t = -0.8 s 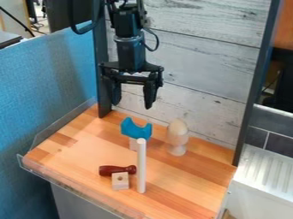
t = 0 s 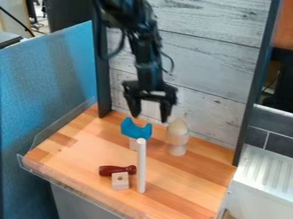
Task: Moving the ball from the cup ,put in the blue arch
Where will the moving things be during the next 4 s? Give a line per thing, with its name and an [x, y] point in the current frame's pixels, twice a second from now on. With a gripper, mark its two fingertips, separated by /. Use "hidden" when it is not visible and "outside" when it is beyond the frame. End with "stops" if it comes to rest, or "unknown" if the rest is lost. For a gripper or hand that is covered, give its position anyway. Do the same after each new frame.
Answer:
wooden egg-shaped ball: [178, 129] [177, 129] [177, 129] [175, 127] [164, 117] [153, 108] [140, 107] [136, 110] [138, 115]
black robot gripper: [136, 117]/[164, 123] [146, 121]/[172, 127] [157, 125]/[181, 131] [164, 126]/[186, 132] [153, 118]/[175, 122] [141, 110]/[164, 112] [129, 108]/[151, 111] [125, 111]/[147, 114] [127, 114]/[149, 119]

